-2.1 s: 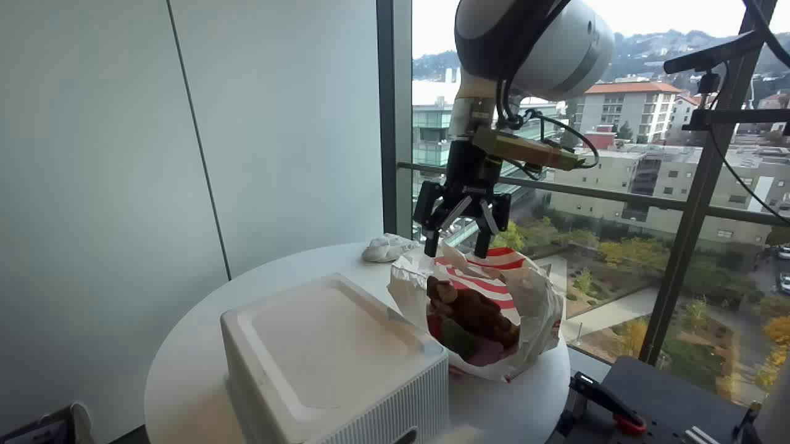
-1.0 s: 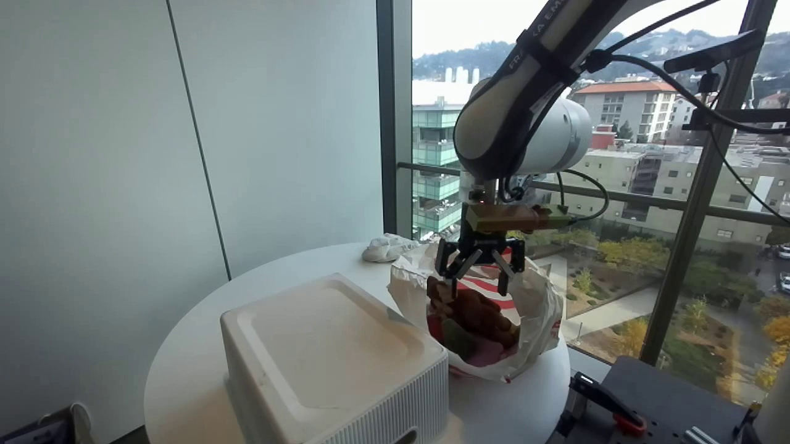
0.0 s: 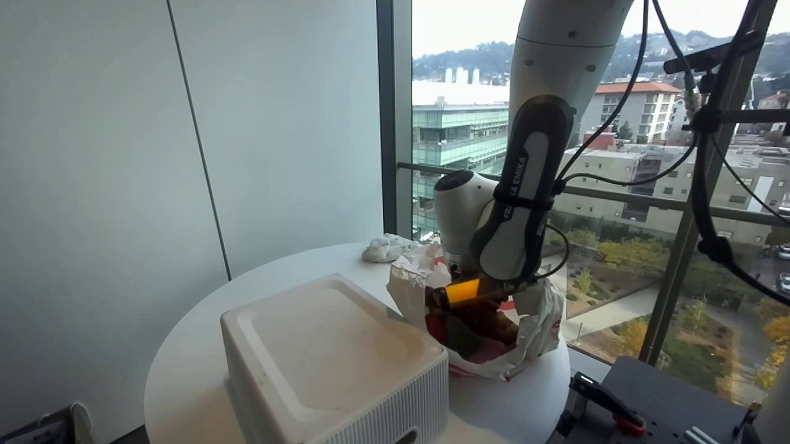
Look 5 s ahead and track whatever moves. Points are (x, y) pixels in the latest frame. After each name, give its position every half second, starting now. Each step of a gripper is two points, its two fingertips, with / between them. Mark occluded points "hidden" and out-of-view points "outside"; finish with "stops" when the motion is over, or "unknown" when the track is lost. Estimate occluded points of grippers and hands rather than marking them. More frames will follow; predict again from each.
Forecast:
brown plush animal: (474, 316) (476, 316) (480, 327) (487, 303) (496, 280) (496, 269) (418, 245) (344, 230) (321, 263) (313, 271) (316, 291)
red plush radish with green leaves: (451, 334) (451, 334) (459, 351) stops
pink cloth: (484, 347) (484, 347) (486, 369) (487, 362) stops
gripper: (493, 313)/(460, 322) (483, 316)/(471, 319) (486, 340)/(481, 341) (497, 313)/(491, 313) (505, 285)/(499, 285) (514, 277)/(509, 277) (432, 253)/(428, 253) (359, 235)/(354, 237) (330, 276)/(326, 279) (334, 269)/(316, 276) (389, 235)/(352, 239)

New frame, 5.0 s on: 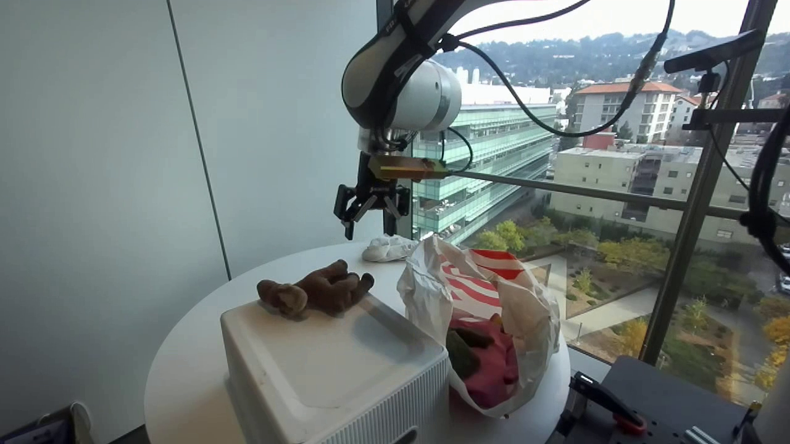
red plush radish with green leaves: (458, 348) (458, 348) (458, 348) (458, 348) (459, 347) (470, 342) (483, 333) (481, 295) (451, 261) (393, 254) (336, 247)
pink cloth: (485, 361) (485, 361) (485, 361) (486, 361) (490, 359) (494, 363) (501, 365) (499, 362) stops
gripper: (389, 235)/(352, 239) (476, 245)/(435, 247) (507, 303)/(463, 308) (486, 339)/(445, 348) (469, 346)/(439, 354) (464, 340)/(455, 343) (500, 335)/(492, 339) (504, 295)/(495, 297) (475, 243)/(467, 243) (415, 228)/(408, 228) (334, 240)/(326, 241)

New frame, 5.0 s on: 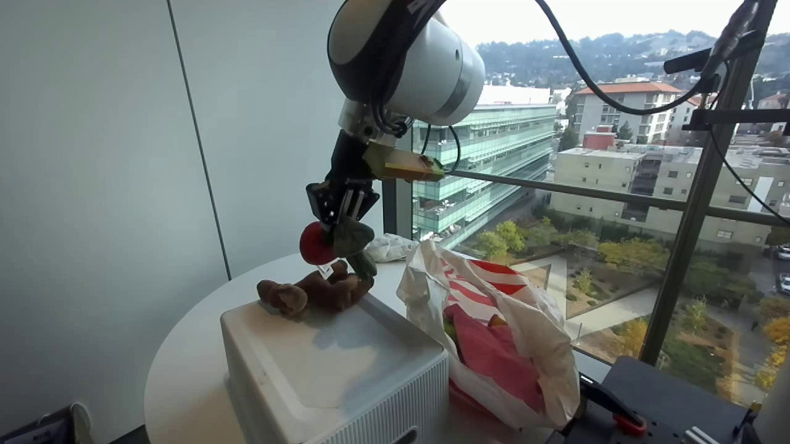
red plush radish with green leaves: (336, 247) (324, 274) (319, 303) (326, 323) stops
pink cloth: (496, 359) (496, 359) (496, 359) (496, 359) (496, 359) (496, 359) (497, 361) (499, 365) (501, 363) (507, 345) (515, 316)
gripper: (334, 240)/(326, 241) (300, 281)/(291, 284) (320, 277)/(289, 282) (390, 258)/(351, 257) (469, 275)/(427, 274) (507, 316)/(462, 316) (505, 341)/(462, 344) (506, 354)/(473, 358) (510, 355)/(499, 356) (505, 321)/(496, 321) (528, 296)/(518, 297)

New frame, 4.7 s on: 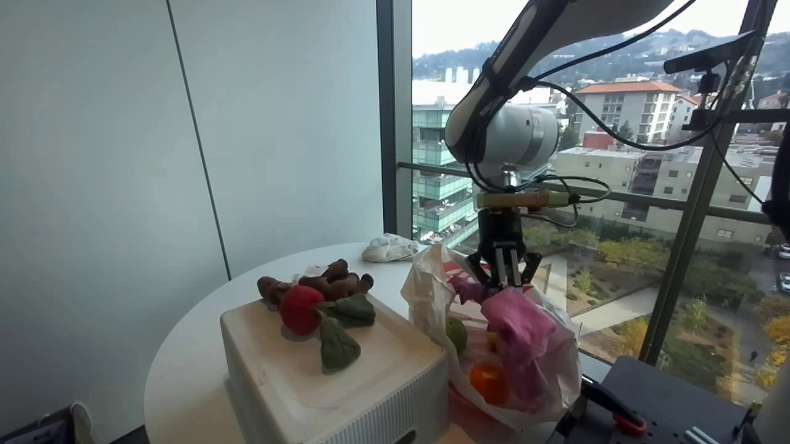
pink cloth: (512, 333) (513, 301) (447, 259) (402, 271) (357, 283) (315, 295) (309, 299) (296, 313) stops
gripper: (515, 309)/(505, 310) (514, 280)/(505, 281) (445, 239)/(437, 240) (348, 244)/(340, 245) (320, 281)/(302, 286) (348, 270)/(306, 275) (408, 244)/(365, 240) (479, 269)/(434, 262) (511, 318)/(463, 314) (496, 332)/(456, 334) (468, 331)/(431, 333)

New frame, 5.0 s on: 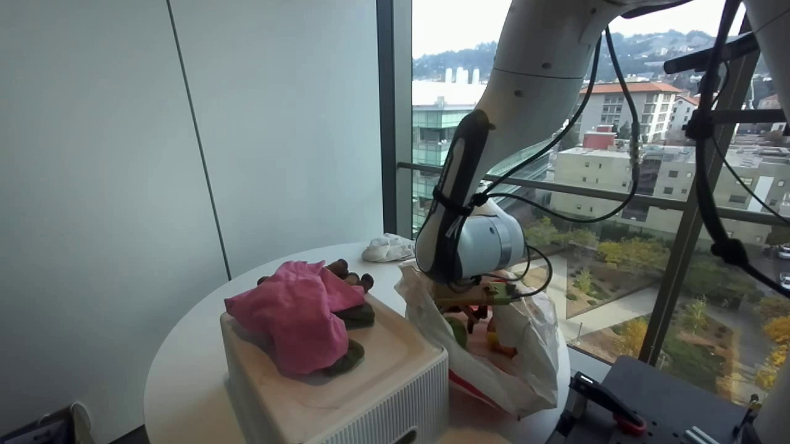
green round fruit: (451, 334) (453, 331) (456, 323) (464, 288) (416, 290) (381, 313) (370, 331) stops
gripper: (468, 331)/(431, 333) (460, 328)/(429, 331) (476, 324)/(442, 333) (485, 284)/(450, 296) (431, 281)/(396, 288) (396, 308)/(362, 316) (382, 326)/(349, 339) (376, 302)/(341, 315) (413, 272)/(378, 277) (464, 287)/(426, 283) (473, 284)/(436, 269)

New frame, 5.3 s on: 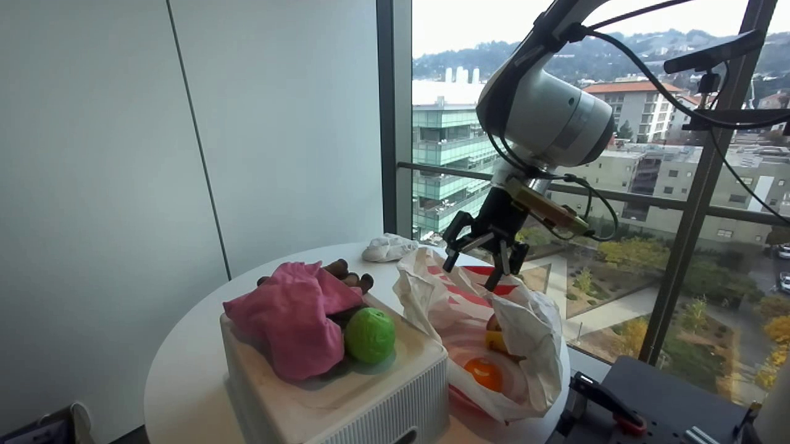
pink cloth: (294, 317) (294, 317) (294, 317) (294, 317) (294, 317) (294, 317) (294, 317) (294, 317) (290, 322) (284, 329) (280, 332)
orange fruit: (483, 376) (483, 376) (483, 375) (484, 374) (486, 373) (482, 343) (446, 274) (381, 231) (335, 252) (312, 286) (312, 284)
gripper: (488, 290)/(450, 273) (491, 328)/(450, 320) (499, 362)/(457, 362) (504, 374)/(462, 379) (499, 369)/(467, 379) (503, 344)/(469, 353) (470, 266)/(439, 275) (403, 215)/(372, 225) (339, 244)/(310, 262) (327, 278)/(300, 299) (327, 273)/(294, 298)

